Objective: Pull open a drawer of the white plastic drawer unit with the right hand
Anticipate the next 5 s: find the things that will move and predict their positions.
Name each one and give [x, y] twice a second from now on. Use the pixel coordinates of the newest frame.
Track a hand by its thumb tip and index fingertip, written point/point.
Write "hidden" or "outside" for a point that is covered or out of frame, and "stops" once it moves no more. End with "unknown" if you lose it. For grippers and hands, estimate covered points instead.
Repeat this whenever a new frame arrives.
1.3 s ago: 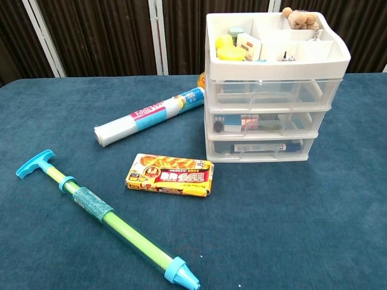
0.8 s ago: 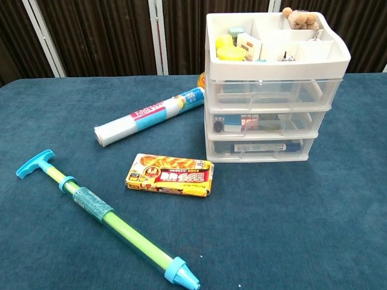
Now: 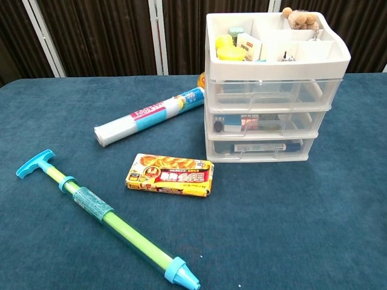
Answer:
translucent plastic drawer with a white round item: [272, 94] [272, 94] [272, 94] [272, 94] [272, 94] [272, 96] [275, 99] [277, 101] stops
right black and white robot hand: outside [348, 118]/[334, 98] [299, 120]/[290, 101] [285, 118]/[280, 102] [271, 110]/[258, 103] [267, 110]/[250, 108] [270, 124]/[258, 115] [275, 137]/[266, 120] [287, 132]/[277, 105] [298, 118]/[284, 85] [307, 112]/[291, 83]

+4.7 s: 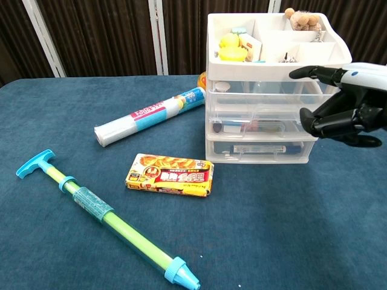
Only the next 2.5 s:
translucent plastic drawer with a white round item: [277, 101] [277, 101] [277, 112] [277, 117] [277, 120] [275, 120]
right black and white robot hand: [304, 109]/[290, 75] [309, 114]/[291, 89] [309, 109]/[290, 121] [312, 120]/[292, 132] [312, 132]/[293, 139] [302, 149]/[288, 137]

